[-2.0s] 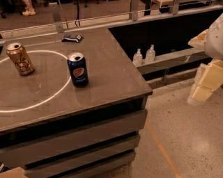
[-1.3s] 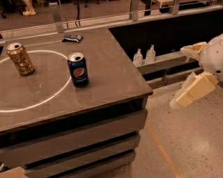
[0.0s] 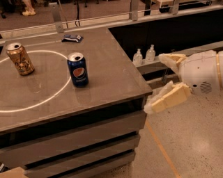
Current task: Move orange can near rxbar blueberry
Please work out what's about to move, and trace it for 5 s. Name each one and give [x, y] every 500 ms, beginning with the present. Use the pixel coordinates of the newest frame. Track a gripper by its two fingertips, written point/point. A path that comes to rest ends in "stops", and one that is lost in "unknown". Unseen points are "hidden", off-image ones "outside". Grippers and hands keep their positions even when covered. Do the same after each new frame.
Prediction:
robot gripper: [160, 57]/[146, 110] [138, 62]/[123, 114] [114, 65]/[100, 117] [94, 68]/[79, 120] [82, 69]/[67, 121] [70, 69]/[55, 122] [49, 68]/[35, 124] [43, 73]/[17, 124] [39, 72]/[6, 120] [35, 68]/[0, 114] [29, 63]/[0, 108]

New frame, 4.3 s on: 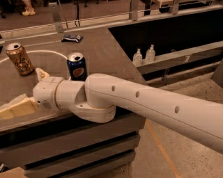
orange can: [20, 59] [20, 59] [20, 59] [20, 59] [20, 59] [20, 59] [20, 59] [20, 59] [20, 59] [20, 59] [15, 60]
robot gripper: [37, 70]/[0, 115] [31, 65]/[0, 110] [28, 63]/[0, 108] [31, 64]/[0, 104] [35, 62]/[0, 97] [34, 58]/[0, 90] [33, 55]/[0, 85] [34, 54]/[0, 81] [35, 53]/[0, 78] [34, 52]/[0, 73] [26, 54]/[4, 65]

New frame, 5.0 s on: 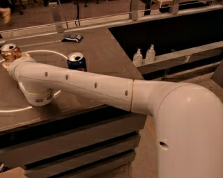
orange can: [15, 60] [14, 59] [14, 56] [13, 50] [10, 47] [5, 47] [0, 49] [2, 46] [8, 37] [32, 26] [57, 15]
robot gripper: [26, 54]/[4, 65] [25, 53]/[4, 63] [25, 50]/[5, 61] [24, 44]/[4, 55] [19, 42]/[2, 55] [13, 41]/[0, 57] [5, 42]/[0, 59] [9, 39]/[0, 56] [17, 32]/[0, 47] [42, 21]/[24, 34] [66, 11]/[47, 20]

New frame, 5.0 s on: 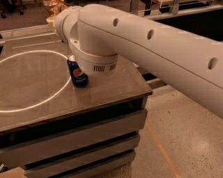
orange can: [57, 15] [76, 16] [90, 17] [99, 16] [109, 14] [109, 19] [103, 26] [98, 28] [96, 27] [93, 25] [91, 25]
robot gripper: [66, 11]/[47, 20] [86, 12]/[67, 22] [99, 12]/[79, 22] [109, 10]/[89, 20] [119, 10]/[99, 17] [117, 16]/[99, 23] [111, 24]/[95, 30] [105, 26]/[90, 32] [103, 24]/[89, 31] [100, 23]/[86, 29] [98, 22]/[85, 28]

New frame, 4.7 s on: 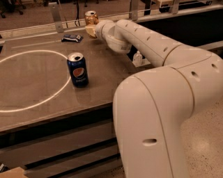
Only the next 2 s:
orange can: [92, 24] [90, 25] [89, 26] [88, 27] [87, 29]
robot gripper: [99, 22]/[86, 28] [97, 22]/[84, 28] [96, 23]/[83, 29] [95, 25]/[82, 30] [93, 26]/[80, 31]

